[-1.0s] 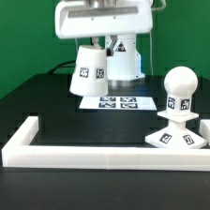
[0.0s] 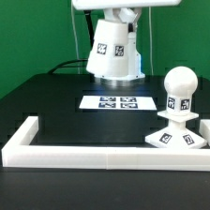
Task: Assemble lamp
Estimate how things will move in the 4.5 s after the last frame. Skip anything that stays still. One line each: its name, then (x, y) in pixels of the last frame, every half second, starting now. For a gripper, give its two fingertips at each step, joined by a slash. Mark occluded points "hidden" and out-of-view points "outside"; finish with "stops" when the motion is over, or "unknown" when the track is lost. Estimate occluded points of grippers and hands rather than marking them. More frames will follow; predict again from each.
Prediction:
white lamp shade: (110, 49) (139, 32) (158, 27) (177, 37) (180, 49) (182, 60) (181, 73) (180, 84) (180, 96) (180, 96)
gripper: (128, 31)/(130, 31) (159, 13)/(161, 12) (170, 12)/(172, 12) (197, 17)/(199, 16) (201, 27)/(204, 27) (205, 38)/(208, 38) (201, 55)/(204, 55) (200, 62)/(202, 62) (181, 59)/outside (181, 40)/outside

